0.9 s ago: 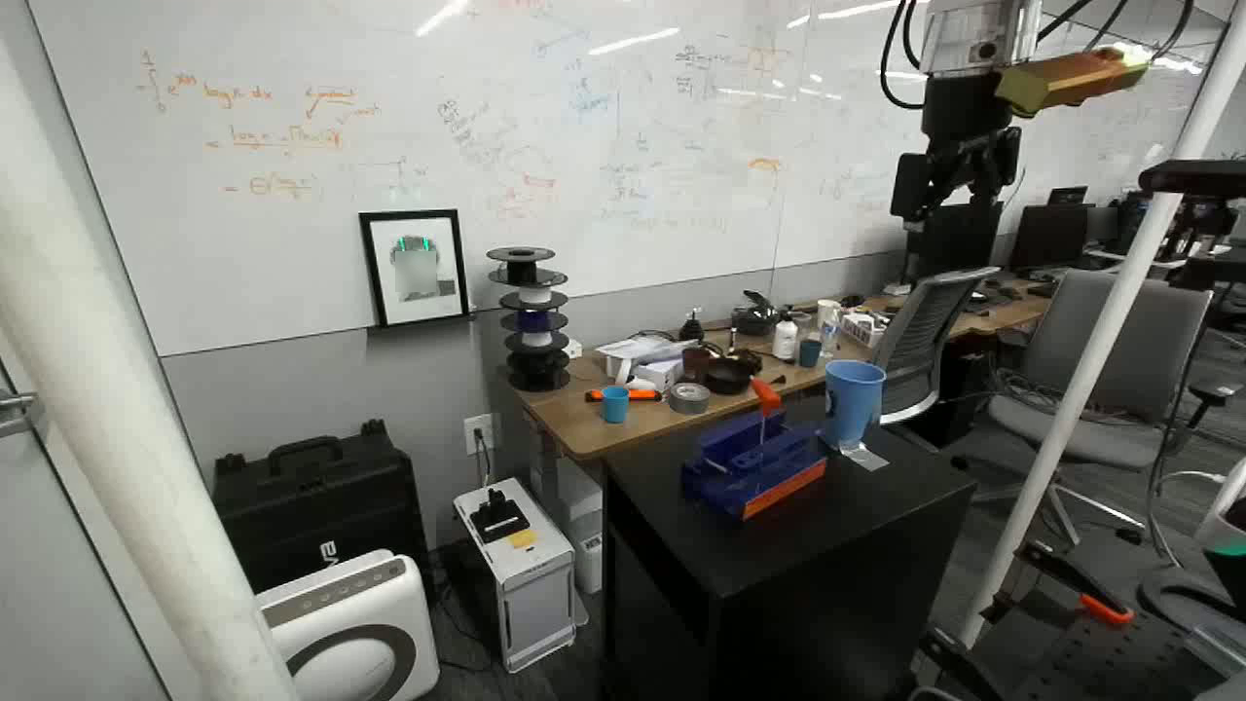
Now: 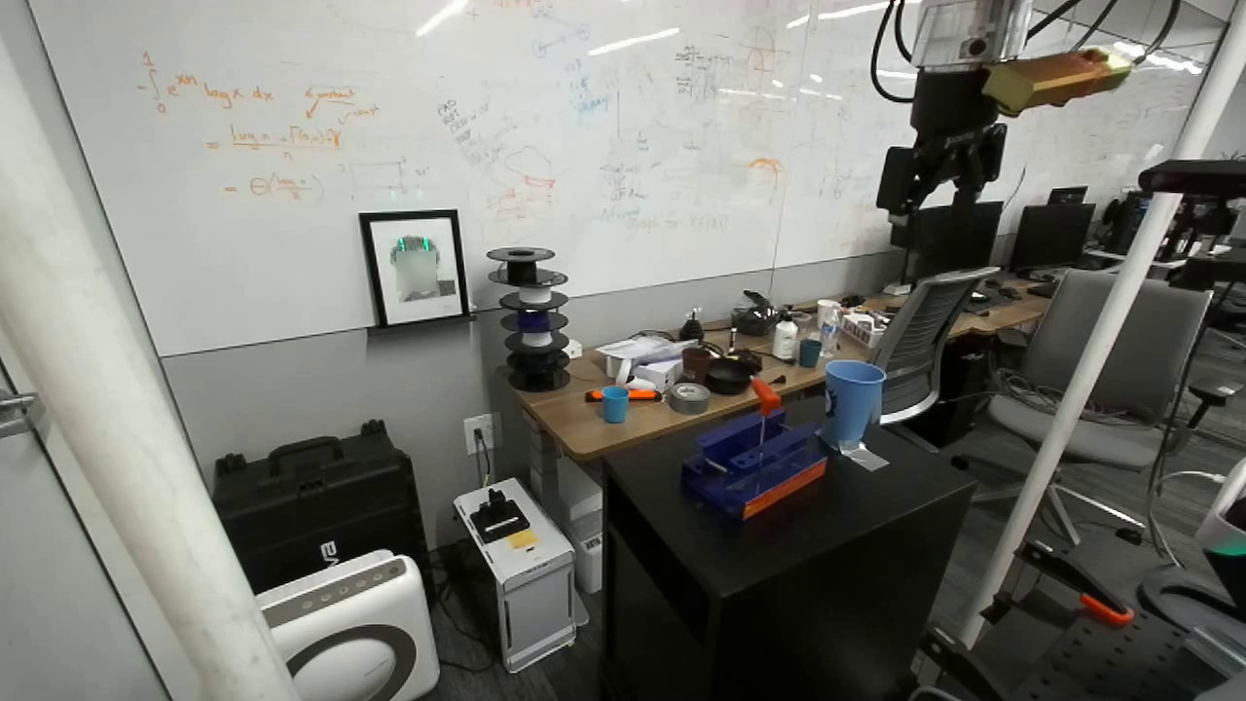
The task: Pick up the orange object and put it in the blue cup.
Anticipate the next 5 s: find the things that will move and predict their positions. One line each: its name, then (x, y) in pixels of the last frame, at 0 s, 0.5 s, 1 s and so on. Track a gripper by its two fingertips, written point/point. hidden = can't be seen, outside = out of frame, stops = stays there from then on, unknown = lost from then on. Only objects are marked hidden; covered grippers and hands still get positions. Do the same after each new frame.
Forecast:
orange T-handle hex key: (763, 417) (763, 417) (763, 417) (763, 417) (764, 418) (766, 419) (767, 421) (764, 414) (773, 381) (808, 334) (868, 295)
gripper: (955, 225)/(901, 245) (817, 278)/(771, 292) (754, 349)/(704, 361) (753, 378)/(698, 393) (774, 387)/(717, 403) (787, 395)/(740, 410) (774, 405)/(760, 410) (765, 399)/(753, 403) (770, 360)/(757, 364) (820, 288)/(806, 292) (891, 254)/(878, 257)

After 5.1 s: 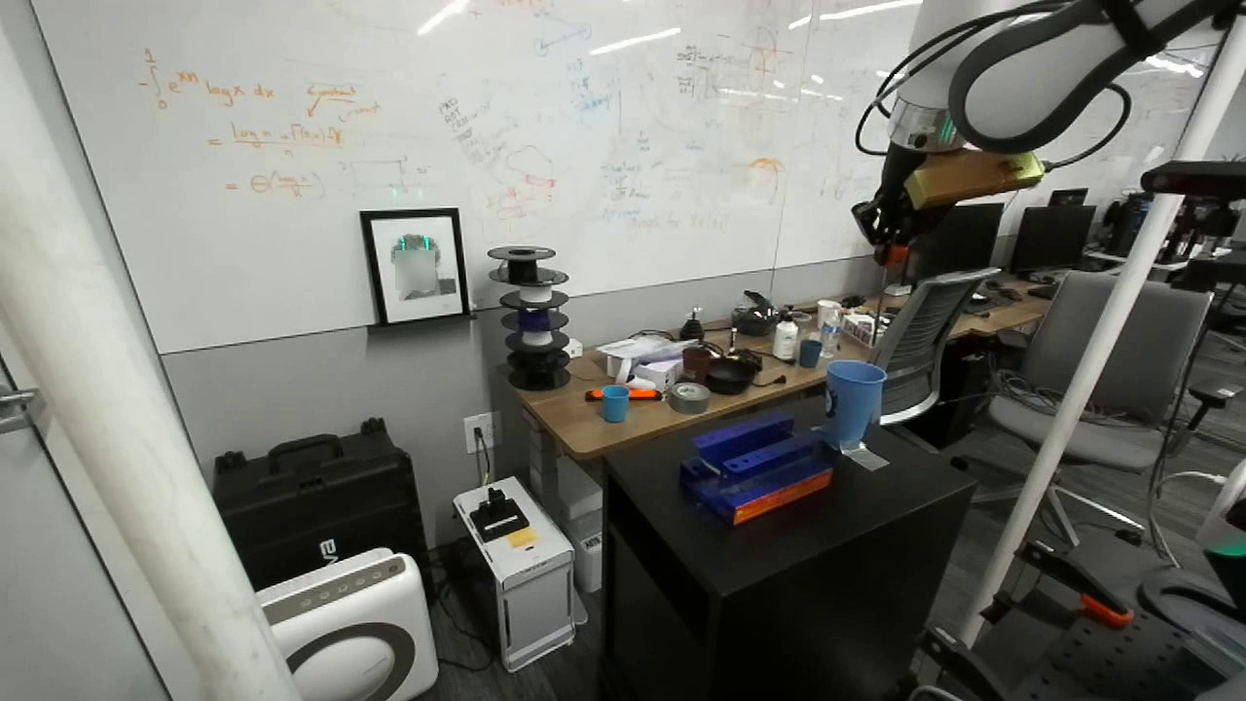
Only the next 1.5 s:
orange T-handle hex key: (884, 284) (845, 335) (835, 386) (831, 381)
gripper: (892, 259)/(878, 262) (846, 313)/(834, 316) (845, 366)/(831, 369) (836, 324)/(796, 333)

